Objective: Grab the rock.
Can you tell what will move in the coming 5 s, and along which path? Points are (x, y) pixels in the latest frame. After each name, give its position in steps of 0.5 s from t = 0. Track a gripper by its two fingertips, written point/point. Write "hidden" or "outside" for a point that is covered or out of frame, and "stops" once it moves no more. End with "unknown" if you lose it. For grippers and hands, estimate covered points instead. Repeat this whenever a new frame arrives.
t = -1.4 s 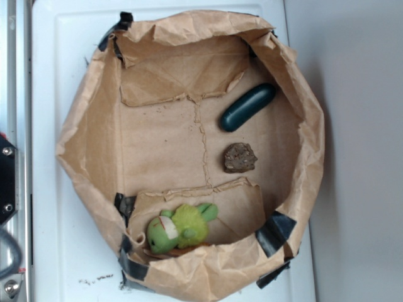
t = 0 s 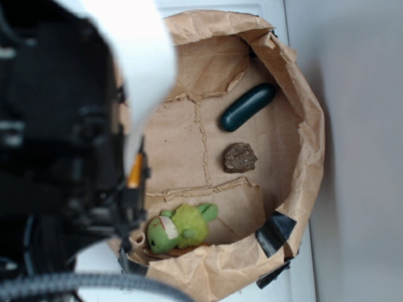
black robot gripper: (69, 94)/(69, 182) (162, 96)/(162, 171) (198, 104)/(198, 168) (197, 125)/(197, 184) (208, 170)/(205, 223) (226, 167)/(222, 221) (230, 127)/(224, 182) (228, 90)/(220, 145) (238, 94)/(230, 146) (250, 104)/(243, 156) (263, 115)/(256, 166)

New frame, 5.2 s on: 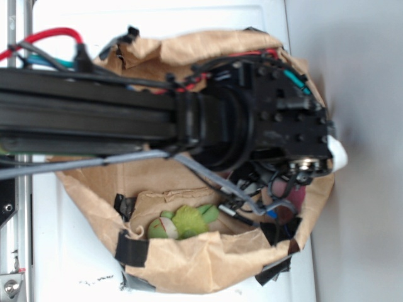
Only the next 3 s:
brown rock: hidden hidden (227, 138) hidden hidden hidden (213, 153)
black robot gripper: (268, 120)/(261, 170) (263, 114)/(253, 164) (258, 111)/(248, 161) (255, 114)/(246, 163) (251, 117)/(244, 165) (248, 122)/(242, 166) (246, 134)/(241, 162)

